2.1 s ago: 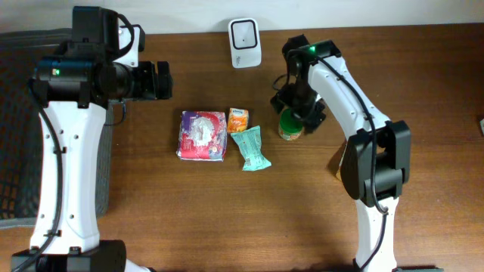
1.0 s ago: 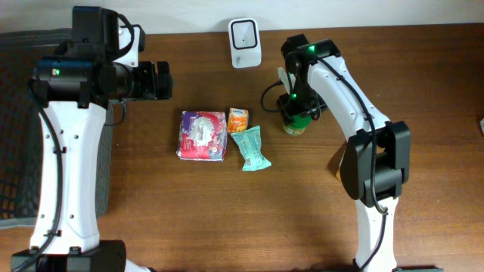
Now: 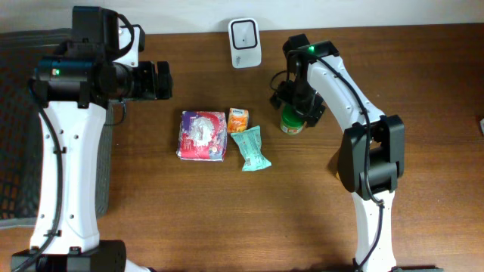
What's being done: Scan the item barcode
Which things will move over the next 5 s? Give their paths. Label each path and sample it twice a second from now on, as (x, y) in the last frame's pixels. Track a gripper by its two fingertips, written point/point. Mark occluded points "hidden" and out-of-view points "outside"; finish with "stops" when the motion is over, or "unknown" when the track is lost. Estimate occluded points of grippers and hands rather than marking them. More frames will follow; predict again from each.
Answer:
green-lidded jar: (293, 120) (289, 122) (270, 101) (255, 83) (255, 75) (259, 68) (262, 57) (253, 13) (267, 15) (335, 41) (434, 95)
robot's right gripper: (277, 108)/(305, 124) (283, 115)/(300, 124) (262, 89)/(275, 103) (255, 66)/(258, 86) (255, 64)/(258, 84) (248, 70)/(255, 88) (257, 50)/(272, 57) (236, 7)/(256, 9) (241, 15)/(261, 17) (360, 22)/(382, 31) (466, 86)/(482, 102)

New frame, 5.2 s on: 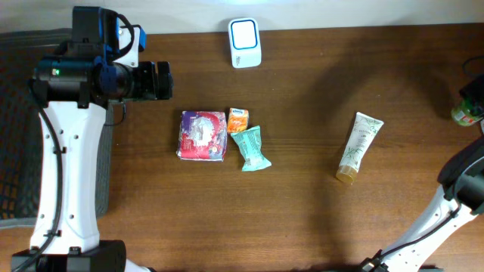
white tube with gold cap: (359, 147) (359, 147) (359, 147) (359, 147) (354, 143) (341, 141) (331, 143) (329, 147) (322, 144) (310, 134) (302, 129)
robot's right gripper: (466, 96)/(482, 112) (463, 98)/outside (390, 90)/(421, 111) (360, 132)/(384, 150) (352, 147)/(352, 147) (349, 140)/(350, 140) (291, 145)/(323, 145) (320, 128)/(353, 135) (323, 146)/(325, 146) (335, 114)/(335, 114) (261, 128)/(289, 129)

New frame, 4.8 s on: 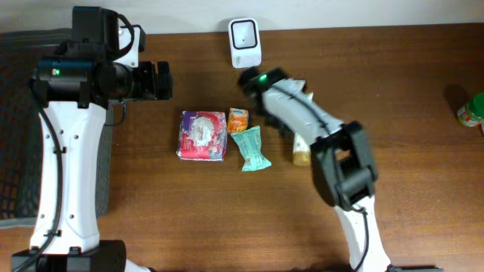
white tube with gold cap: (302, 128) (300, 130) (298, 131) (295, 131) (286, 129) (277, 127) (271, 126) (270, 127) (269, 119) (266, 99) (276, 116)
robot's right gripper: (290, 122)/(302, 124) (273, 103)/(309, 104) (280, 123)/(309, 130) (282, 123)/(290, 126) (301, 113)/(302, 114) (262, 107)/(296, 106) (326, 88)/(361, 98) (278, 127)/(297, 139) (262, 137)/(262, 138) (263, 105)/(263, 105) (275, 145)/(293, 148)

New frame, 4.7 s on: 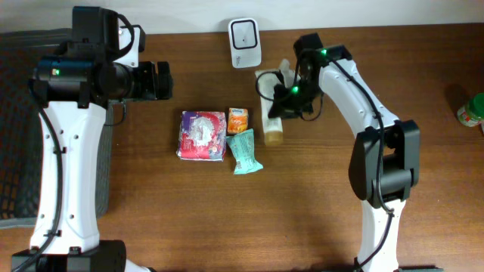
white tube with gold cap: (270, 107) (279, 122) (287, 134) (279, 122) (277, 121) (286, 130) (292, 136) (281, 135) (285, 135) (297, 144) (293, 144)
robot's right gripper: (270, 119)/(272, 119) (272, 122)/(298, 126) (281, 117)/(300, 123) (280, 120)/(280, 120) (282, 105)/(282, 105) (274, 118)/(300, 123) (294, 124)/(320, 136) (276, 125)/(276, 125) (288, 129)/(288, 129) (296, 133)/(298, 134) (291, 139)/(298, 141)

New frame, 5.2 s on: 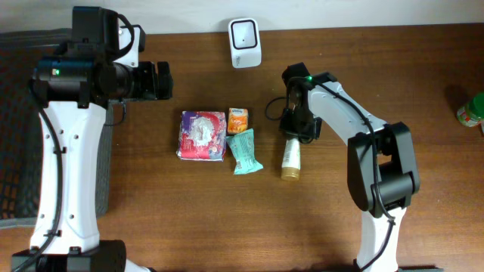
white tube with gold cap: (292, 144) (258, 97) (238, 70) (239, 70) (239, 70) (240, 70) (263, 81) (301, 100) (331, 115) stops
robot's right gripper: (290, 138)/(292, 139) (248, 81)/(249, 81) (231, 65)/(231, 65) (232, 64)/(232, 64) (232, 66)/(232, 66) (232, 66)/(233, 66) (268, 60)/(269, 60) (308, 96)/(309, 96) (289, 115)/(303, 113) (322, 103)/(347, 101) (330, 104)/(347, 112)

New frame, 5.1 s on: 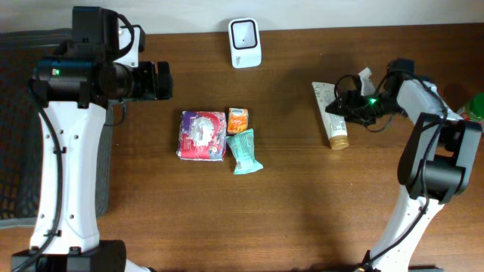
white tube with gold cap: (331, 115) (329, 121) (317, 126) (301, 109) (286, 79) (253, 32) (248, 26) (368, 64) (461, 112) (477, 143) (482, 164)
robot's right gripper: (326, 109)/(338, 115) (346, 118)/(346, 118) (287, 131)/(308, 130) (310, 116)/(332, 122) (289, 96)/(290, 96) (257, 9)/(257, 9) (244, 21)/(244, 21) (384, 62)/(384, 62) (469, 105)/(470, 105) outside outside

